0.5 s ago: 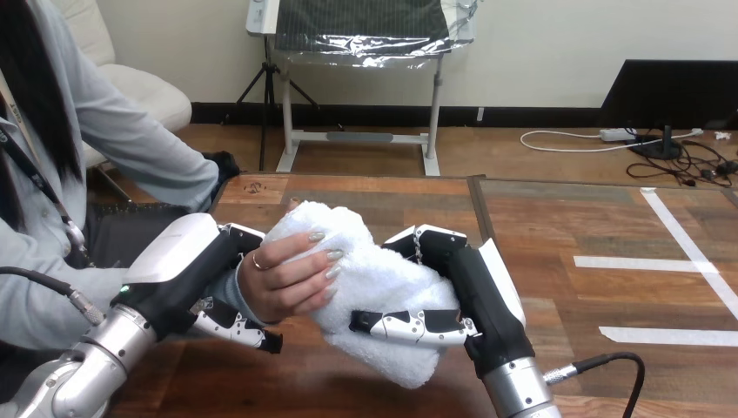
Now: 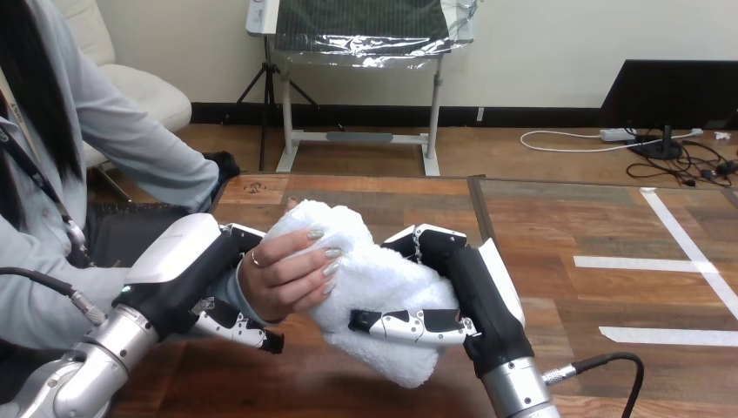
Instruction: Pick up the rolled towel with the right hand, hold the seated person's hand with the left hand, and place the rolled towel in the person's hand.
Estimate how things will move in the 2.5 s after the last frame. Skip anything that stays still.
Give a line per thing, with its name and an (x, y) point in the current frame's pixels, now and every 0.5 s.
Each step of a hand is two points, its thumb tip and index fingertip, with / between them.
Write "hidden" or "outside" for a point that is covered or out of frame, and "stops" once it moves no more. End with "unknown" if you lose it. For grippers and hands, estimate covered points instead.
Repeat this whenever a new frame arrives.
white rolled towel: (362, 292) (362, 288) (361, 282) (360, 275) (359, 270) (359, 267)
left robot hand: (279, 343)/(274, 240) (280, 343)/(276, 239) (285, 339)/(278, 230) (293, 333)/(283, 209) (300, 330)/(286, 195) (307, 330)/(287, 186)
right robot hand: (353, 320)/(375, 249) (355, 317)/(377, 246) (354, 319)/(377, 238) (354, 313)/(378, 228) (360, 296)/(379, 223) (370, 278)/(378, 218)
person's hand: (292, 202)/(322, 233) (294, 198)/(324, 228) (296, 193)/(326, 221) (298, 187)/(328, 214) (300, 183)/(329, 209) (301, 180)/(329, 206)

